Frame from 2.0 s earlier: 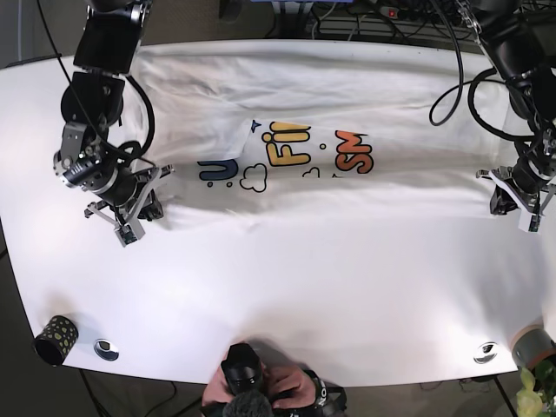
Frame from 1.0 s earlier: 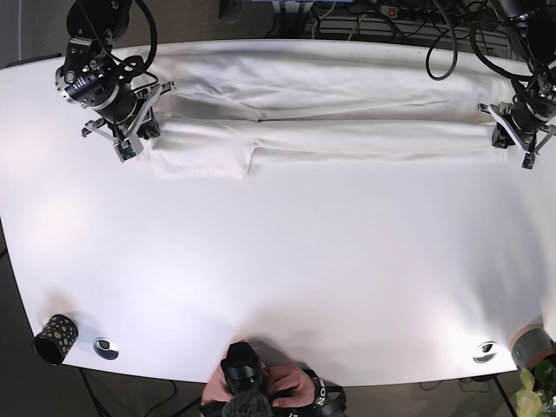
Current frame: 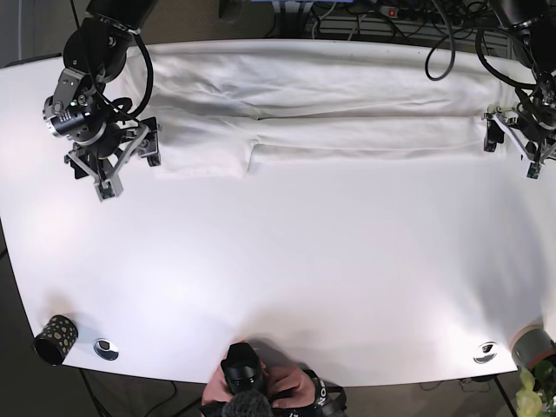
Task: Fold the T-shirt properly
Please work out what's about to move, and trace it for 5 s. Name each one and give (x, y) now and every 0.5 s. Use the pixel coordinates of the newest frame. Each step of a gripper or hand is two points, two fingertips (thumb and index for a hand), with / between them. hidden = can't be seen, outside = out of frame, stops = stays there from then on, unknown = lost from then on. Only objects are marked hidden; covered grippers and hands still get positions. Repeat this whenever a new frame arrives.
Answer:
white printed T-shirt: (314, 105) (314, 105) (315, 105) (315, 105) (312, 105) (311, 105) (312, 104) (313, 103) (313, 102) (313, 102) (309, 133)
hand on the right: (273, 403)/(265, 368) (273, 403)/(265, 368) (277, 405)/(265, 368) (284, 412)/(264, 370) (276, 405)/(265, 376) (279, 411)/(266, 381) (281, 413)/(266, 381) (280, 412)/(266, 382) (279, 412)/(266, 383) (274, 406)/(268, 382) (271, 404)/(263, 381)
robot's left gripper: (522, 164)/(489, 153) (501, 156)/(469, 144) (500, 147)/(468, 135) (499, 146)/(467, 135) (489, 149)/(457, 137) (489, 149)/(457, 137) (490, 149)/(458, 137) (496, 149)/(465, 137) (509, 179)/(476, 169) (482, 131)/(451, 117) (477, 153)/(446, 140)
robot's right gripper: (153, 165)/(112, 176) (167, 170)/(130, 175) (184, 172)/(148, 178) (179, 178)/(162, 180) (169, 174)/(168, 174) (154, 179)/(153, 180) (154, 128)/(152, 128) (148, 114)/(124, 118) (179, 119)/(149, 126) (194, 96)/(166, 101) (195, 135)/(168, 141)

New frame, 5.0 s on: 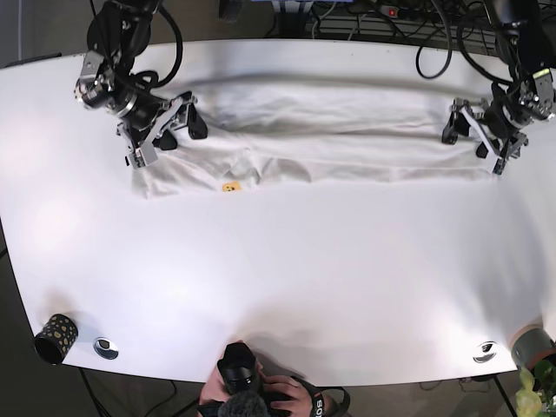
white printed T-shirt: (309, 133) (301, 153) (294, 169) (294, 169) (294, 170) (294, 170) (294, 170) (293, 170) (287, 171) (272, 171) (255, 170)
robot's left gripper: (477, 153)/(446, 140) (473, 178)/(443, 167) (505, 180)/(476, 177) (483, 170)/(457, 171) (480, 176)/(456, 179) (498, 170)/(470, 170) (491, 178)/(465, 180) (467, 176)/(463, 176) (460, 183)/(457, 182) (385, 191)/(382, 189) (334, 191)/(331, 189)
robot's right gripper: (195, 135)/(168, 141) (171, 167)/(145, 171) (170, 167)/(144, 171) (170, 167)/(144, 171) (170, 167)/(144, 171) (170, 167)/(144, 171) (170, 167)/(144, 171) (170, 167)/(144, 171) stops

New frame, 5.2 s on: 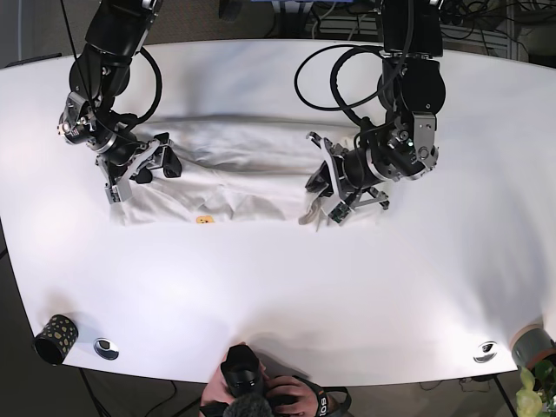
white printed T-shirt: (248, 170) (245, 170) (246, 170) (244, 169) (243, 169) (243, 169) (247, 170) (253, 170) (243, 170) (218, 170) (206, 171)
hand on the right: (275, 408)/(266, 384) (275, 408)/(266, 384) (275, 409)/(266, 383) (279, 411)/(266, 383) (280, 410)/(266, 381) (281, 407)/(265, 374) stops
robot's left gripper: (316, 193)/(313, 190) (306, 202)/(281, 183) (280, 220)/(251, 190) (367, 204)/(338, 184) (369, 176)/(366, 175) (366, 176)/(363, 175) (369, 176)/(367, 175) (377, 176)/(374, 175) (366, 174)/(364, 173) (314, 166)/(312, 165) (259, 151)/(258, 149)
robot's right gripper: (175, 169)/(148, 171) (174, 169)/(148, 172) (175, 169)/(148, 172) (162, 178)/(136, 180) (102, 189)/(80, 185) (111, 175)/(92, 167) (133, 181)/(113, 175) (154, 184)/(134, 179) (137, 182)/(135, 182) (114, 187)/(111, 187) (165, 194)/(161, 196)

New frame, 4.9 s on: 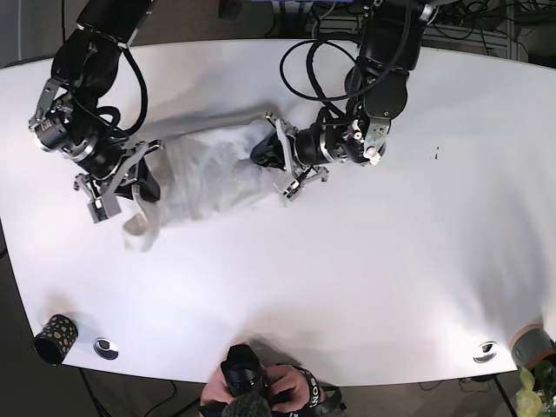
white printed T-shirt: (205, 171) (211, 172) (208, 170) (207, 170) (207, 170) (208, 169) (208, 168) (208, 166) (208, 164) stops
hand on the right: (273, 406)/(266, 370) (273, 406)/(266, 370) (273, 406)/(266, 370) (273, 406)/(266, 370) (273, 406)/(266, 370) (273, 406)/(266, 370) (271, 406)/(264, 370) (271, 406)/(264, 370) (270, 406)/(264, 370) (270, 407)/(264, 370) (284, 410)/(267, 375)
robot's left gripper: (264, 152)/(262, 151) (256, 152)/(254, 150) (255, 153)/(254, 151) (278, 178)/(276, 176) (334, 191)/(332, 189) (342, 200)/(340, 199) (341, 181)/(339, 180) (340, 178)/(339, 177) (335, 188)/(333, 186) (247, 186)/(246, 184) (195, 147)/(194, 145)
robot's right gripper: (149, 196)/(146, 197) (208, 192)/(205, 194) (232, 180)/(193, 198) (206, 163)/(174, 178) (258, 139)/(241, 150) (241, 162)/(224, 175) (239, 211)/(223, 219) (283, 174)/(268, 183) (252, 196)/(236, 208) (158, 206)/(142, 210) (147, 198)/(130, 201)

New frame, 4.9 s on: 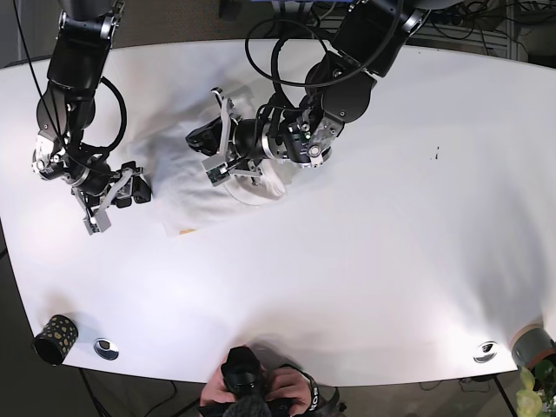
white printed T-shirt: (211, 162) (217, 162) (253, 182) (276, 190) (281, 189) (280, 190) (283, 198) (307, 199) (321, 195) (322, 198) (351, 201)
hand on the right: (287, 411)/(268, 374) (274, 407)/(263, 379) stops
robot's left gripper: (195, 149)/(194, 147) (248, 141)/(247, 139) (300, 185)/(299, 183) (335, 222)/(334, 220) (328, 216)/(326, 213) (319, 177)/(317, 175) (340, 207)/(338, 205) (354, 231)/(353, 229) (363, 251)/(334, 229) (330, 218)/(295, 199) (366, 214)/(333, 196)
robot's right gripper: (145, 200)/(128, 204) (153, 182)/(136, 186) (174, 169)/(156, 176) (219, 167)/(201, 178) (211, 215)/(193, 224) (207, 219)/(189, 226) (210, 196)/(193, 203) (278, 151)/(261, 164) (280, 148)/(264, 163) (244, 163)/(225, 175) (240, 165)/(222, 177)

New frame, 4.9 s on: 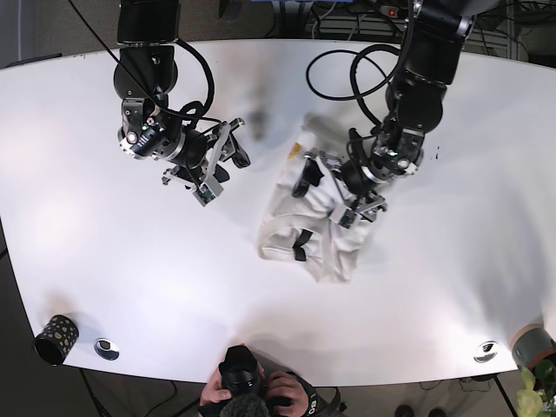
white printed T-shirt: (323, 201) (463, 204) (495, 187) (527, 170) (553, 156) stops
hand on the left: (229, 395)/(221, 367) (230, 396)/(221, 367) (230, 396)/(221, 367) (230, 396)/(221, 367) (230, 396)/(221, 367) (229, 394)/(221, 367) (226, 388)/(220, 367) (223, 384)/(220, 367) stops
robot's left gripper: (341, 211)/(308, 192) (471, 204)/(440, 191) outside/(533, 161) outside/(554, 159) (537, 207)/(503, 196) (473, 188)/(435, 180) (439, 117)/(398, 105) (428, 47)/(386, 40) outside outside outside
robot's right gripper: (241, 165)/(223, 177) (232, 171)/(213, 183) (230, 169)/(211, 181) (228, 165)/(208, 178) (211, 177)/(189, 189) (170, 168)/(148, 174) (162, 111)/(141, 116) (161, 52)/(140, 58) outside outside outside

